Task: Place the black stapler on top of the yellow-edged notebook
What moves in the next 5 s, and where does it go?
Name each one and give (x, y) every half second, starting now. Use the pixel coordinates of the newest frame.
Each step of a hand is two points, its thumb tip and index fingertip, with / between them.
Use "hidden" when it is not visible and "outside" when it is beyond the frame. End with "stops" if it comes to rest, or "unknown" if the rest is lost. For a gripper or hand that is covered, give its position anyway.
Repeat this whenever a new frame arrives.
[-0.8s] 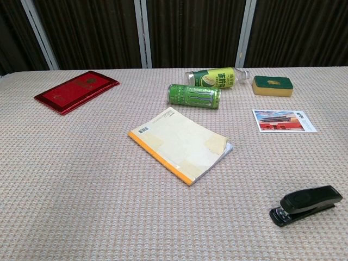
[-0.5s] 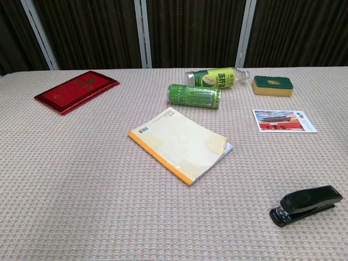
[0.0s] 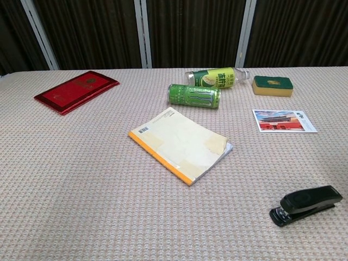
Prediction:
black stapler: (306, 205) (306, 205) (306, 205) (307, 207) (305, 202) (290, 181) (258, 157) (223, 141) (194, 131) (179, 130) (179, 132)
robot hand with orange thumb: outside (347, 201)/(321, 158) (322, 220)/(297, 178) (309, 217)/(298, 189) (300, 209)/(297, 190) (285, 189)/(284, 169) (253, 164)/(252, 146) (217, 149)/(214, 130) (188, 138)/(185, 119) (173, 138)/(170, 118) (173, 138)/(170, 119)

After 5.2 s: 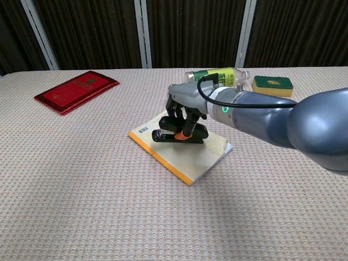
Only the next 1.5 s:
robot hand with orange thumb: (175, 136)/(172, 118) (180, 134)/(169, 114) (208, 125)/(187, 83) (286, 111)/(263, 59)

